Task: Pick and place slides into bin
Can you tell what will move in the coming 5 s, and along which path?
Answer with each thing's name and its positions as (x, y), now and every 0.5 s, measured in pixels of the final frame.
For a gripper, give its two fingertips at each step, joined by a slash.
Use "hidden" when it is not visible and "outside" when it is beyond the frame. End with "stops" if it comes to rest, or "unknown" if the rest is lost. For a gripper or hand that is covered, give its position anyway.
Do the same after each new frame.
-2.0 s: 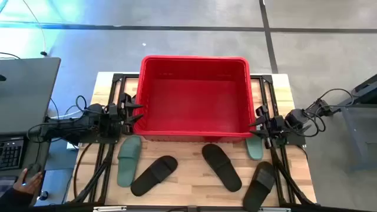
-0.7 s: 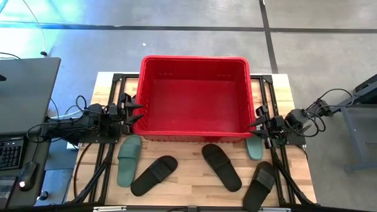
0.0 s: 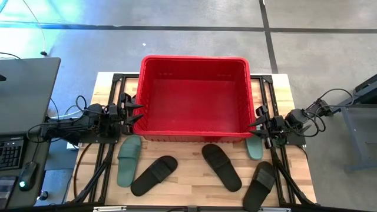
robot's left gripper: (144, 107)/(145, 115) (144, 107)/(145, 115) (144, 107)/(145, 115) (144, 107)/(145, 115) (144, 107)/(145, 115) (141, 107)/(141, 114) (109, 92)/(110, 102) (91, 75)/(91, 88) (118, 81)/(117, 93) (137, 90)/(134, 102) (139, 93)/(136, 104)
robot's right gripper: (249, 131)/(247, 127) (249, 131)/(247, 127) (249, 131)/(247, 127) (249, 131)/(247, 127) (249, 131)/(247, 127) (266, 128)/(263, 123) (268, 122)/(265, 117) (260, 126)/(255, 121) (242, 134)/(237, 129) (236, 167)/(235, 163) (253, 180)/(254, 176)

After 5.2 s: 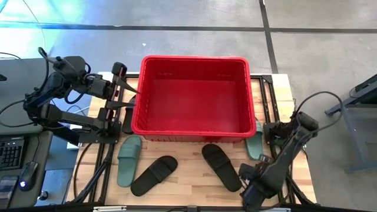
green slide sandal: (253, 139) (253, 139) (253, 139) (253, 139) (253, 139) (253, 140) (254, 139) (248, 146) (235, 167) (226, 136) (215, 94)
robot's right gripper: (256, 179)/(258, 174) (258, 164)/(260, 157) (257, 159)/(259, 151) (257, 156)/(260, 149) (255, 160)/(255, 160) (252, 166)/(254, 159) (254, 163)/(257, 157) (253, 165)/(253, 165) (246, 188)/(246, 188) (228, 174)/(228, 174) (217, 118)/(217, 118)

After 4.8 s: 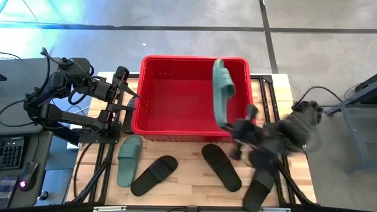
robot's left gripper: (141, 99)/(138, 109) (142, 98)/(138, 108) (142, 100)/(139, 110) (142, 100)/(139, 109) (143, 100)/(139, 109) (143, 114)/(139, 122) (143, 138)/(138, 145) (143, 164)/(137, 171) (136, 160)/(133, 167) (131, 159)/(131, 166) (124, 154)/(124, 160)
robot's right gripper: (221, 126)/(221, 126) (221, 105)/(221, 105) (227, 110)/(227, 110) (226, 112)/(228, 109) (227, 119)/(231, 113) (215, 109)/(219, 102) (193, 106)/(196, 99) (193, 123)/(194, 114) (194, 135)/(195, 126) (198, 144)/(197, 134) (197, 140)/(197, 130)

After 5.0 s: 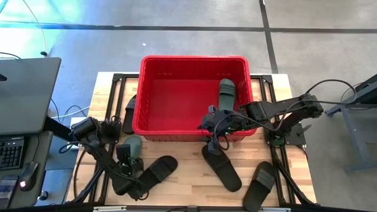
green slide sandal: (128, 161) (130, 163) (135, 181) (164, 169) (187, 122) (202, 94) (207, 91) (207, 93) stops
robot's left gripper: (124, 154)/(124, 160) (123, 158)/(123, 158) (130, 174)/(130, 174) (161, 166)/(161, 166) (182, 106)/(182, 106) (198, 78)/(198, 78) (201, 83)/(201, 83) (205, 87)/(206, 89) (203, 87)/(205, 90) (202, 86)/(203, 87) (207, 88)/(208, 88)
robot's right gripper: (197, 140)/(197, 130) (197, 139)/(197, 130) (196, 135)/(197, 125) (196, 143)/(197, 134) (209, 169)/(209, 159) (223, 147)/(228, 141) (224, 144)/(230, 138) stops

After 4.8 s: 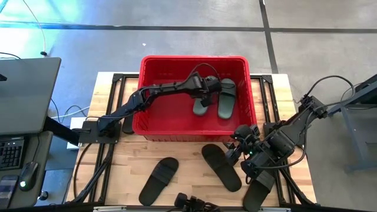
black slide sandal: (259, 186) (259, 186) (259, 186) (259, 186) (259, 186) (259, 186) (259, 186) (259, 187) (254, 194) (234, 193) (211, 142)
robot's left gripper: (201, 87)/(202, 87) (205, 87)/(206, 88) (207, 90)/(207, 91) (215, 84)/(215, 85) (213, 76)/(213, 77) (217, 93)/(216, 99) (217, 111)/(215, 119) (209, 114)/(207, 122) (200, 109)/(199, 117) (199, 106)/(198, 114) (185, 91)/(185, 100)
robot's right gripper: (223, 144)/(229, 137) (222, 144)/(228, 138) (222, 144)/(228, 138) (222, 147)/(227, 140) (233, 183)/(238, 174) (257, 192)/(263, 185) (259, 187)/(265, 181) (264, 181)/(270, 176) (263, 186)/(263, 186) (234, 200)/(234, 200) (213, 128)/(213, 128)

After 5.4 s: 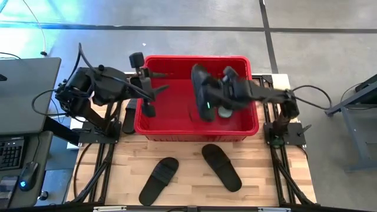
black slide sandal: (202, 92) (198, 92) (195, 92) (193, 94) (192, 95) stops
robot's left gripper: (168, 76)/(170, 84) (160, 69)/(162, 77) (160, 70)/(162, 78) (161, 74)/(163, 81) (159, 81)/(160, 89) (160, 88)/(161, 95) (162, 107)/(160, 114) (153, 161)/(148, 167) (152, 176)/(148, 182) (162, 186)/(158, 192) (166, 186)/(163, 191)
robot's right gripper: (209, 82)/(209, 82) (197, 74)/(197, 74) (198, 83)/(198, 83) (195, 85)/(197, 82) (195, 89)/(199, 86) (190, 93)/(194, 90) (183, 97)/(186, 93) (193, 101)/(196, 97) (188, 112)/(190, 106) (190, 145)/(191, 138) (203, 170)/(203, 163)

